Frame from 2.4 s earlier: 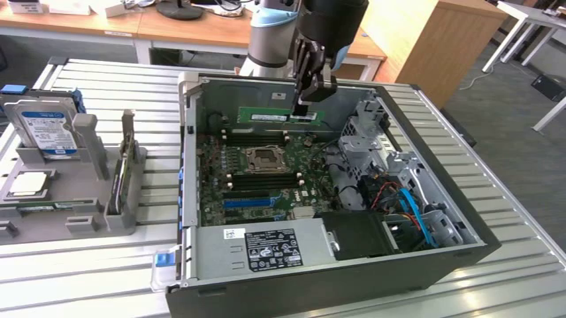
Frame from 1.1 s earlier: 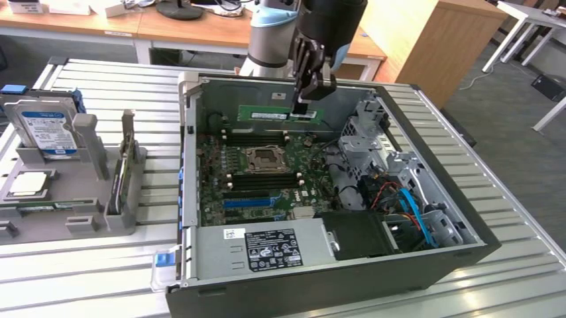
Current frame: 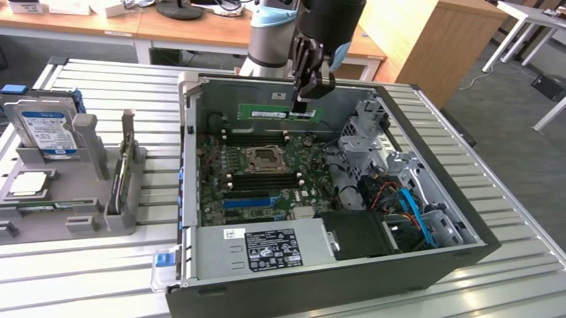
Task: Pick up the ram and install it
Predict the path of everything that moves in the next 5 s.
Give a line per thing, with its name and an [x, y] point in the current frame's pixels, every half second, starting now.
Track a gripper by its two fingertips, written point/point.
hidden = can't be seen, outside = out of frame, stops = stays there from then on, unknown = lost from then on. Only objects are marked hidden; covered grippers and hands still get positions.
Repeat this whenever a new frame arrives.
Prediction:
green RAM stick: [279, 113] [279, 114] [279, 116] [279, 118] [278, 120] [277, 122] [277, 124] [277, 126] [276, 128] [276, 130] [275, 133]
black robot gripper: [297, 113]/[300, 110] [297, 114]/[300, 111] [297, 116]/[300, 112] [296, 118]/[299, 115] [296, 121]/[298, 117] [295, 123]/[298, 119] [294, 125]/[297, 121] [294, 127]/[296, 123] [293, 129]/[296, 125] [293, 131]/[295, 128] [292, 134]/[294, 130]

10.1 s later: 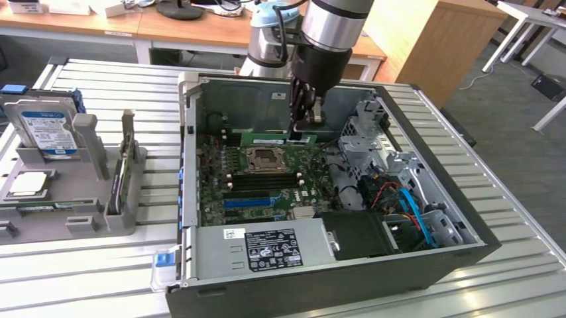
green RAM stick: [279, 140] [278, 142] [277, 145] [276, 148] [276, 150] [276, 151] [275, 152] stops
black robot gripper: [294, 141]/[297, 138] [294, 144]/[296, 140] [293, 146]/[295, 143] [292, 148]/[295, 145] [291, 151]/[294, 147] [291, 152]/[293, 148] [290, 153]/[293, 149] stops

